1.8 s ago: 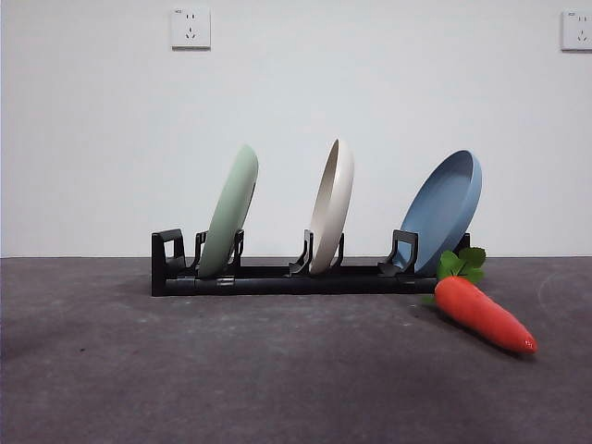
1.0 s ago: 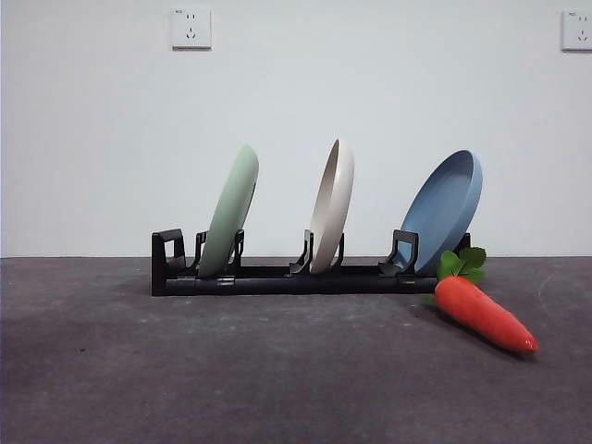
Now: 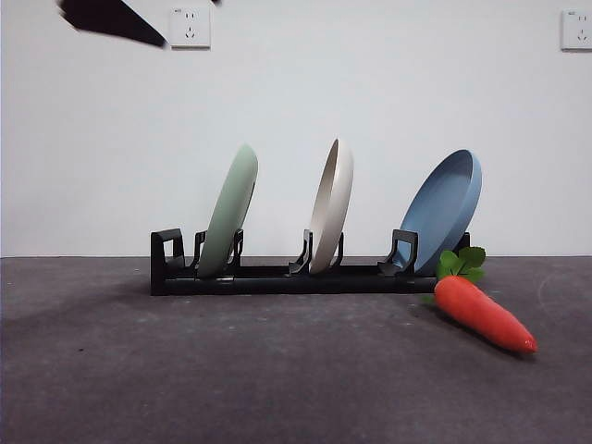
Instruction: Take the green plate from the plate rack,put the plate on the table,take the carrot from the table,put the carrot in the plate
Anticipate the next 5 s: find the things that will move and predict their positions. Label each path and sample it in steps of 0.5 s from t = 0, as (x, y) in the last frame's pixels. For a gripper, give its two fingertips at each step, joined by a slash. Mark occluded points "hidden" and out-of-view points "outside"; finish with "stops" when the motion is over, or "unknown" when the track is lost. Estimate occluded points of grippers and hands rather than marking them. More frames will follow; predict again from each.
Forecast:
green plate: (228, 211) (228, 211) (229, 209) (234, 172) (219, 104) (233, 95) (284, 217) (284, 312) (276, 330) stops
left gripper: (166, 44)/(219, 4) (218, 173)/(273, 164) (247, 179)/(257, 181) (247, 136)/(257, 138) (247, 110)/(256, 112) outside (305, 216)/(307, 226) (296, 335)/(298, 347) (294, 340)/(312, 374) outside outside
right gripper: outside outside outside outside outside outside outside outside outside (474, 154)/(561, 192) (427, 284)/(510, 293)

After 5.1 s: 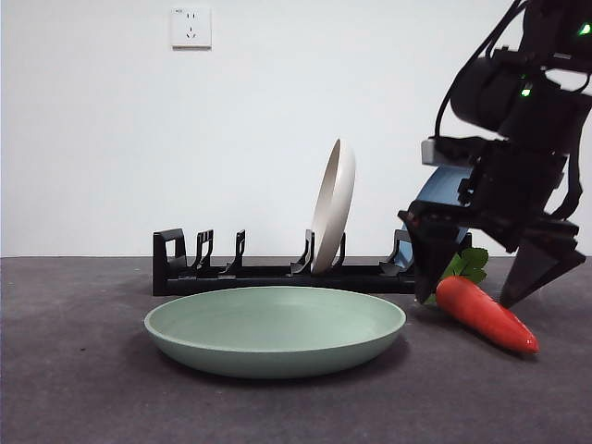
orange carrot with green leaves: (479, 304) (478, 281) (349, 249) (271, 250) (246, 301) (269, 306) (280, 310) stops
right gripper: (421, 302)/(503, 307) (441, 317)/(472, 316) (309, 281)/(349, 279) (230, 279)/(276, 278) (202, 296)/(296, 313) (286, 100)/(388, 156) outside outside outside outside outside

